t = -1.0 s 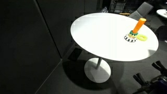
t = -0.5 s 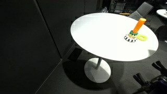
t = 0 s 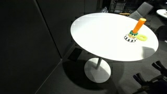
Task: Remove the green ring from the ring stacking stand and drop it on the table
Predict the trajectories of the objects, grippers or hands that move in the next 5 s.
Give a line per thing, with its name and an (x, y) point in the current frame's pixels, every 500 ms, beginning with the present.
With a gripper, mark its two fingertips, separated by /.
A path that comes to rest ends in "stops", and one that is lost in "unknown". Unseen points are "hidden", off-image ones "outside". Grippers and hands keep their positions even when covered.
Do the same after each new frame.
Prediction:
gripper: outside outside outside/(166, 7) outside/(161, 10) outside/(158, 15) (158, 22)/(147, 23) (151, 27)/(141, 28) (146, 29)/(136, 31) (143, 33)/(135, 35) (141, 33)/(133, 35) (140, 32)/(132, 34)

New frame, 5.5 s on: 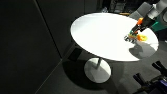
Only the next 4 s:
green ring: (134, 33) (134, 33) (135, 32) (135, 32) (136, 30) (138, 23) (142, 12) (135, 22) (114, 41)
gripper: (140, 32)/(132, 34) (141, 31)/(132, 33) (139, 33)/(133, 34) (139, 33)/(133, 34) (139, 31)/(133, 32) (143, 25)/(136, 26) (147, 14)/(140, 14) (146, 12)/(138, 12) (150, 16)/(139, 16)

